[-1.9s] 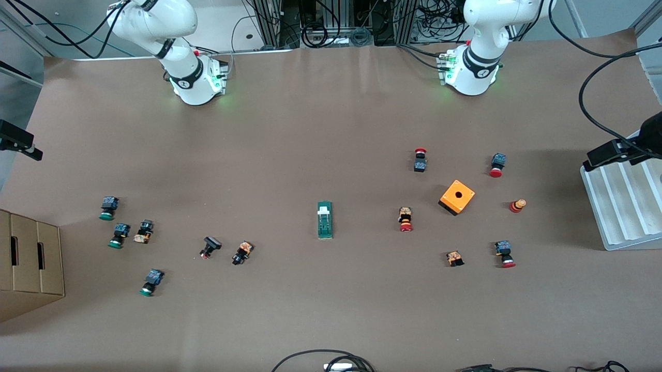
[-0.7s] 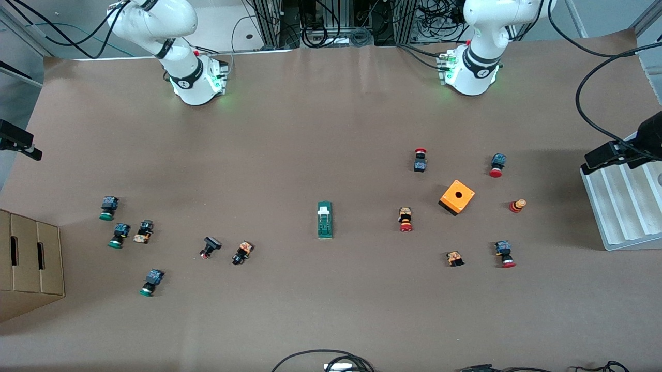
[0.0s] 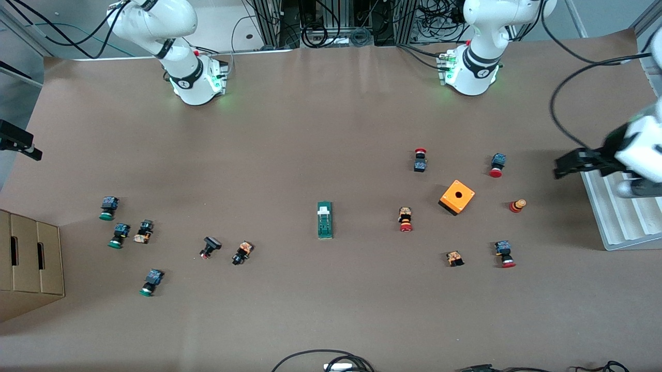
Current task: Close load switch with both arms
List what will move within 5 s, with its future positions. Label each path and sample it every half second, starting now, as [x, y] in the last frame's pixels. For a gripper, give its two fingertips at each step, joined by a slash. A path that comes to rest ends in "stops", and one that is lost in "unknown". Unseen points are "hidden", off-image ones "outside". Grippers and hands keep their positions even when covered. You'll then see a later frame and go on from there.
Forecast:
robot's left gripper: [558, 175]/[599, 172] [515, 179]/[555, 181] [474, 186]/[512, 192] [448, 203]/[485, 211] [408, 212]/[445, 216] [360, 220]/[395, 220] [345, 227]/[378, 221] [321, 225]/[352, 218] [307, 221]/[338, 217] [304, 217]/[334, 213] [307, 210]/[336, 205]

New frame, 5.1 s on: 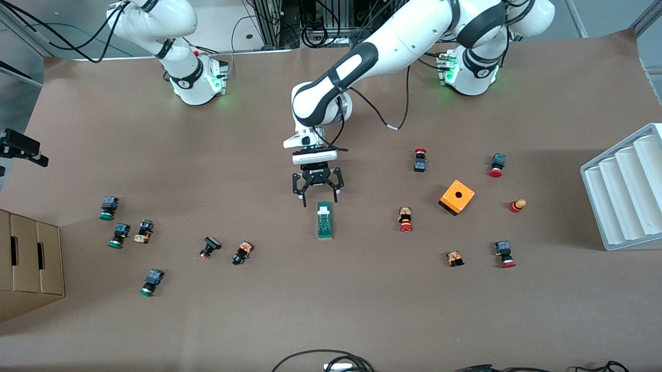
robot's right gripper: [6, 171]/[46, 163] [6, 172]/[46, 163] [6, 172]/[46, 163] [6, 172]/[46, 163] [14, 181]/[54, 172] [38, 201]/[75, 193] [91, 205]/[124, 204] [155, 208]/[186, 215] [242, 211]/[267, 227] [295, 209]/[309, 232] [316, 206]/[325, 228]

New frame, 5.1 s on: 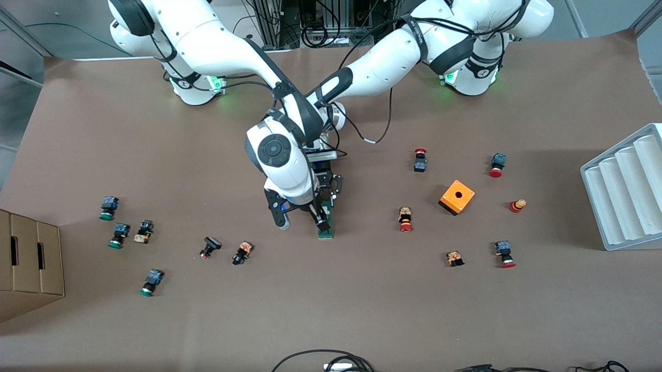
white load switch lever: [324, 211] [324, 211] [324, 211] [324, 211] [324, 211] [324, 211] [324, 211] [324, 211] [323, 215] [323, 220] [323, 225]
robot's right gripper: [317, 206]/[326, 227] [322, 209]/[328, 222] [321, 206]/[326, 218] [322, 203]/[326, 212] [321, 204]/[325, 213] [322, 207]/[326, 216] [323, 209]/[326, 215] [323, 209]/[325, 214] [323, 211]/[325, 215] [321, 220]/[323, 225] [322, 223]/[323, 228]

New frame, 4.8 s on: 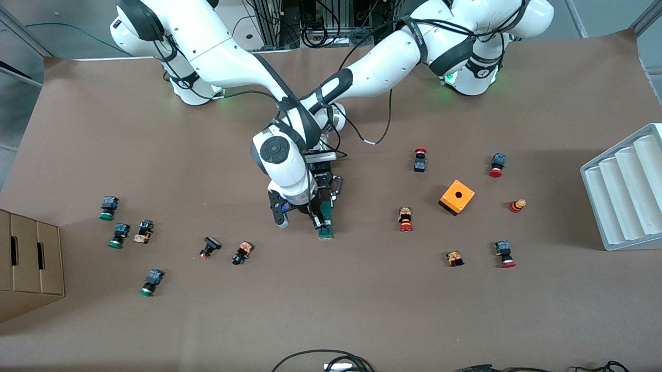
robot's left gripper: [318, 211]/[332, 209] [318, 211]/[332, 209] [318, 211]/[332, 209] [318, 211]/[332, 209] [318, 211]/[332, 209] [318, 211]/[332, 209] [318, 211]/[332, 209] [316, 212]/[337, 209] [312, 211]/[338, 207] [303, 208]/[331, 203] [297, 203]/[326, 197]
robot's right gripper: [322, 222]/[323, 227] [321, 225]/[323, 230] [321, 232]/[323, 238] [321, 237]/[322, 243] [321, 237]/[322, 243] [321, 238]/[322, 244] [321, 239]/[322, 244] [318, 234]/[323, 250] [267, 223]/[280, 250] [174, 198]/[198, 217] [50, 174]/[84, 177]

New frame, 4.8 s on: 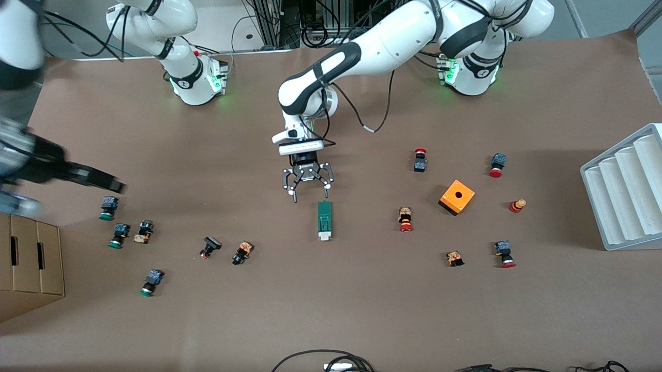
robot's left gripper: [298, 205]/[326, 200] [293, 196]/[325, 190] [298, 187]/[333, 181] [311, 181]/[351, 178] [343, 176]/[390, 176] [396, 189]/[445, 192] [462, 206]/[511, 207] [514, 211]/[559, 208] [545, 213]/[585, 206] [577, 196]/[619, 191] [583, 186]/[625, 181]
robot's right gripper: [89, 182]/[119, 188] [19, 158]/[55, 158] [22, 161]/[61, 160] [18, 161]/[57, 161] [15, 161]/[55, 161] [16, 160]/[55, 160] [31, 162]/[71, 160] stops

